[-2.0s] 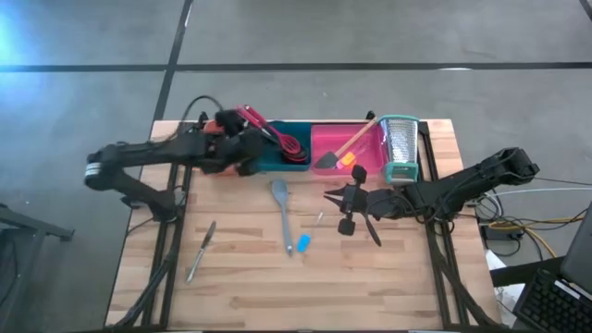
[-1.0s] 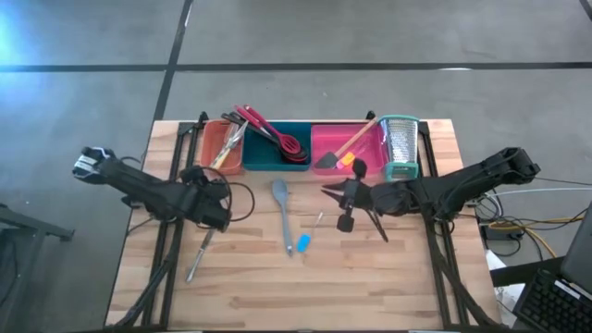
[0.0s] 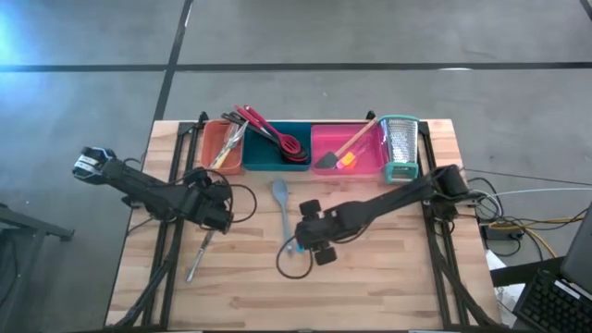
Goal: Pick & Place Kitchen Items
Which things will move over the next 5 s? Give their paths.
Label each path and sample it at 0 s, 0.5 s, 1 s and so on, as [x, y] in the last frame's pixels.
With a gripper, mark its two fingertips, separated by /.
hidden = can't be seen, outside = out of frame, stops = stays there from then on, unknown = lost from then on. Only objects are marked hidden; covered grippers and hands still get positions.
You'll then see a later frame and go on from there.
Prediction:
blue silicone brush with clear handle: [309, 234] hidden hidden hidden hidden hidden hidden hidden hidden hidden [349, 151]
robot's right gripper: [306, 240]/[303, 230] [307, 248]/[302, 235] [307, 246]/[305, 238] [311, 249]/[310, 248] [323, 189]/[322, 188] [345, 140]/[345, 139] [343, 151]/[343, 150] [346, 158]/[344, 154] [340, 151]/[338, 143] [340, 167]/[340, 164] [333, 210]/[333, 210]

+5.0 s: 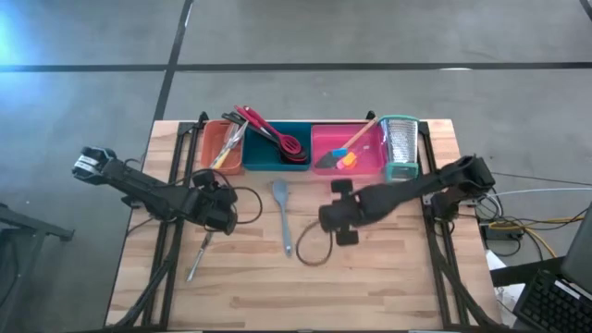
metal table knife: [201, 252] [201, 252] [201, 252] [201, 252] [203, 252] [212, 254] [214, 257] [214, 257] [214, 257] hidden [210, 258]
robot's left gripper: [225, 188]/[230, 200] [234, 195]/[234, 208] [214, 204]/[218, 217] [188, 236]/[194, 243] [188, 246]/[192, 250] [211, 243]/[213, 246] [214, 223]/[216, 226] [179, 250]/[181, 253] [182, 266]/[184, 269] [186, 274]/[187, 277] [196, 252]/[196, 255]
robot's right gripper: [333, 210]/[333, 210] [328, 232]/[328, 232] [326, 228]/[326, 228] [320, 221]/[320, 220] [314, 216]/[314, 215] stops

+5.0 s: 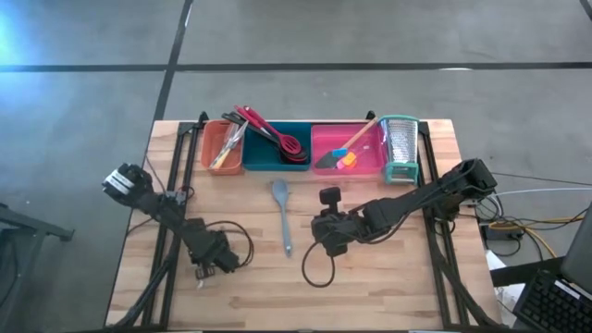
metal table knife: [210, 258] [210, 258] [210, 258] [211, 258] [213, 257] [222, 258] [233, 259] [243, 260] stops
robot's left gripper: [196, 252]/[196, 255] [215, 248]/[217, 254] [209, 250]/[215, 262] [205, 253]/[211, 261] [207, 253]/[208, 255] [227, 256]/[228, 258] [238, 255]/[238, 255] [245, 239]/[245, 240] [265, 236]/[265, 238] [252, 243]/[252, 244] [231, 247]/[231, 248]
robot's right gripper: [315, 218]/[315, 217] [315, 218]/[315, 217] [315, 218]/[315, 218] [315, 218]/[315, 217] [316, 218]/[316, 218] [315, 218]/[315, 218] [314, 218]/[314, 218] [314, 218]/[314, 218] [313, 218]/[313, 218] [308, 225]/[308, 225] [281, 252]/[281, 252]

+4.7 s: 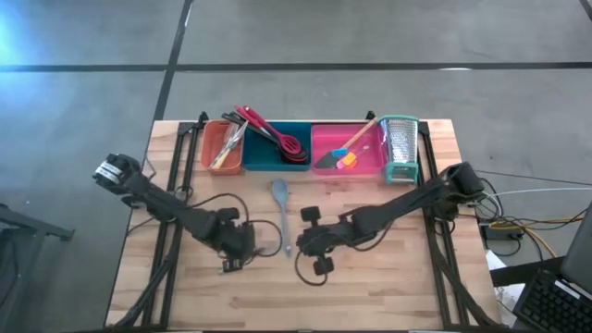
robot's left gripper: [241, 243]/[241, 244] [226, 250]/[226, 251] [219, 245]/[221, 253] [215, 247]/[218, 257] [214, 248]/[217, 258] [213, 247]/[215, 258] [212, 248]/[215, 258] [212, 248]/[214, 258] [220, 251]/[222, 262] [223, 255]/[225, 265] [224, 255]/[227, 269]
robot's right gripper: [297, 242]/[297, 242] [274, 254]/[274, 254] [273, 244]/[272, 244] [274, 243]/[274, 242] [274, 241]/[274, 241] [272, 245]/[272, 245] [273, 244]/[273, 244] [278, 244]/[278, 244] stops

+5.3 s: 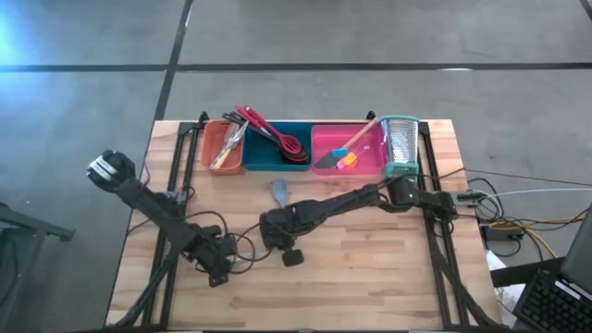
metal table knife: [244, 259] [246, 256] [248, 253] [252, 255] [252, 256] [253, 257] stops
robot's left gripper: [224, 253]/[227, 268] [225, 247]/[229, 262] [226, 251]/[227, 254] [230, 258]/[230, 259] [230, 258]/[230, 258] [229, 258]/[229, 261] [224, 254]/[227, 267] [226, 265]/[230, 278] [224, 260]/[230, 273] [223, 260]/[227, 268] [224, 261]/[225, 266]

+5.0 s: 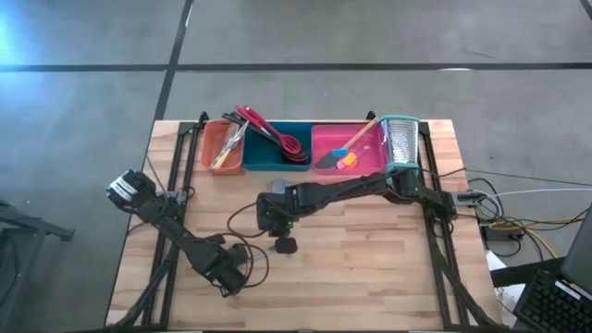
robot's left gripper: [224, 261]/[225, 266] [223, 263]/[225, 268] [224, 263]/[225, 268] [224, 263]/[225, 268] [224, 263]/[225, 268] [223, 263]/[224, 268] [223, 263]/[224, 268] [226, 264]/[227, 268] [220, 255]/[221, 263] stops
robot's right gripper: [270, 236]/[270, 236] [273, 251]/[273, 251] [276, 260]/[276, 260] [279, 252]/[278, 251] [277, 257]/[277, 256] [279, 252]/[279, 252] [276, 262]/[274, 256] [276, 264]/[272, 253] stops

